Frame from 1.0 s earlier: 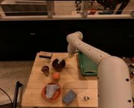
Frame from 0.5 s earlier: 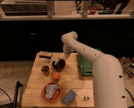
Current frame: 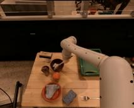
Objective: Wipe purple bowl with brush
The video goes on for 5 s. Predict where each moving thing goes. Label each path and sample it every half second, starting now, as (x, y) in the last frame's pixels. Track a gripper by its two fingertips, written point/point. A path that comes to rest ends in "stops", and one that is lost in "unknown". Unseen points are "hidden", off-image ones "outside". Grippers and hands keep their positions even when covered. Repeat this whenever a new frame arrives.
white dish brush: (63, 63) (67, 63) (67, 59) (63, 59) (63, 60) (65, 62) (67, 60) (66, 58) (62, 59) (63, 61) (66, 63)
robot's right gripper: (64, 63)/(63, 62) (68, 64)/(68, 63) (69, 60)/(69, 59) (65, 59)/(64, 58) (63, 60)/(63, 59) (66, 63)/(65, 62) (69, 62)/(69, 60) (68, 59)/(67, 58) (64, 59)/(63, 58) (64, 62)/(63, 61) (68, 63)/(67, 62)

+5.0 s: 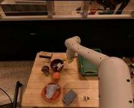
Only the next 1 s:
white dish brush: (66, 63) (68, 60) (66, 58)
robot's right gripper: (68, 63)/(67, 62) (69, 61)/(69, 60) (68, 59)/(67, 58)

